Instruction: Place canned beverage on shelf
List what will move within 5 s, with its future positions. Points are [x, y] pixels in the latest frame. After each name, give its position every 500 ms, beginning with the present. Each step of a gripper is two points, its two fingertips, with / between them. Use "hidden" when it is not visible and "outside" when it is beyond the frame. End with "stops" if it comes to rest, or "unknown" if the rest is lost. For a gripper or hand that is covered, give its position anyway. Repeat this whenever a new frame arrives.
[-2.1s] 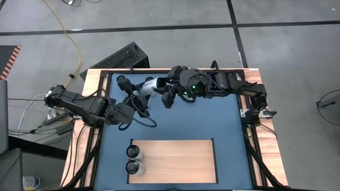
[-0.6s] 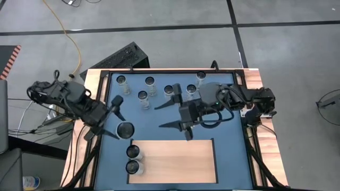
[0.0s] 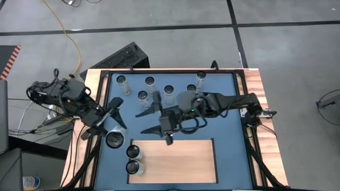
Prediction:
white beverage can with dark lid: [116, 137] [121, 127] [131, 116] [132, 113] [132, 114] [131, 115] [133, 117] [136, 118] [138, 118] [138, 110] [140, 114]
robot's left gripper: [125, 129]/[116, 139] [129, 121]/[122, 131] [134, 111]/[127, 121] [136, 108]/[129, 118] [135, 110]/[128, 120] [135, 110]/[127, 120] [138, 111]/[130, 121] [142, 112]/[134, 122] [142, 113]/[133, 122] [143, 104]/[135, 117] [128, 87]/[126, 102]
robot's right gripper: [141, 132]/[137, 118] [141, 124]/[139, 109] [144, 121]/[142, 108] [145, 114]/[146, 101] [141, 120]/[139, 105] [139, 121]/[136, 107] [137, 122]/[132, 106] [137, 126]/[132, 110] [137, 123]/[133, 112] [136, 118]/[134, 107] [138, 113]/[138, 103]

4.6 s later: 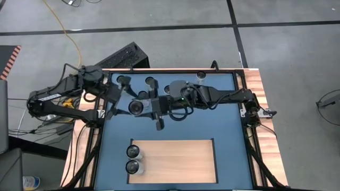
white beverage can with dark lid: [139, 109] [141, 115] [140, 124] [151, 123] [164, 120] [169, 121] [158, 128] [147, 135] [145, 137] stops
robot's left gripper: [141, 98]/[135, 113] [125, 86]/[123, 102] [116, 86]/[113, 101] stops
robot's right gripper: [135, 114]/[134, 104] [139, 113]/[140, 104] [135, 130]/[135, 120] [146, 132]/[147, 123] [176, 122]/[176, 113] [168, 123]/[169, 114] [149, 135]/[150, 125] [143, 139]/[143, 129] [140, 140]/[140, 131] stops

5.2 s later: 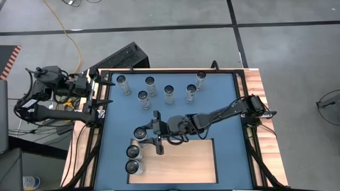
robot's right gripper: [139, 139]/[139, 130] [139, 139]/[138, 130] [138, 140]/[138, 131] [138, 142]/[138, 130] [139, 145]/[138, 133] [140, 147]/[139, 132] [142, 148]/[141, 133] [150, 145]/[149, 131] [149, 139]/[150, 131] [148, 139]/[148, 136] [148, 140]/[148, 137]

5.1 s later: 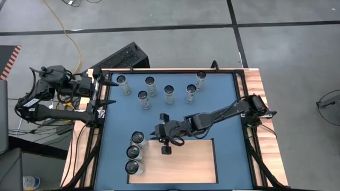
robot's right gripper: [150, 138]/[150, 135] [149, 136]/[149, 134] [147, 140]/[147, 137] [150, 141]/[150, 138] [147, 139]/[147, 136] [148, 142]/[147, 139] [146, 136]/[146, 133] [146, 138]/[145, 136] [145, 139]/[145, 137] [145, 138]/[145, 135] [143, 141]/[143, 138]

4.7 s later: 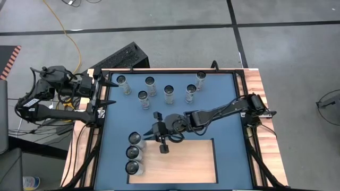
robot's left gripper: [119, 87]/[117, 101] [119, 87]/[117, 101] [120, 83]/[120, 97] [124, 83]/[126, 96] [126, 81]/[129, 94] [127, 81]/[130, 94] [128, 82]/[131, 95] stops
robot's right gripper: [144, 139]/[144, 136] [144, 140]/[144, 137] [155, 128]/[155, 125] [167, 108]/[168, 100] [170, 97]/[173, 87] [165, 83]/[170, 75] [164, 85]/[170, 78] [161, 89]/[167, 83] [164, 93]/[170, 87] [165, 95]/[170, 89] [160, 95]/[164, 88]

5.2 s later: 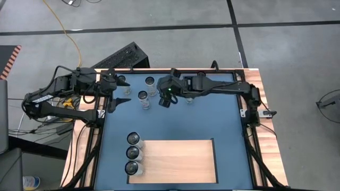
white beverage can with dark lid: hidden [156, 109] [156, 96] [154, 85] [147, 83] [145, 83] [147, 90] [147, 95] [139, 103] [140, 105] [140, 107]
robot's left gripper: [130, 86]/[131, 99] [132, 89]/[131, 103] [134, 92]/[130, 106] [137, 77]/[139, 91] [143, 76]/[146, 90] [144, 78]/[146, 88] [146, 84]/[147, 95] [147, 90]/[147, 101] [138, 101]/[133, 111] [139, 105]/[134, 114] [139, 106]/[134, 115]
robot's right gripper: [159, 90]/[162, 82] [156, 107]/[155, 96] [155, 103]/[157, 91] [154, 84]/[161, 76] [146, 81]/[152, 74] [142, 84]/[148, 76] [151, 95]/[153, 83] [159, 99]/[158, 86] [163, 114]/[161, 101] [155, 115]/[154, 100] [151, 109]/[151, 93]

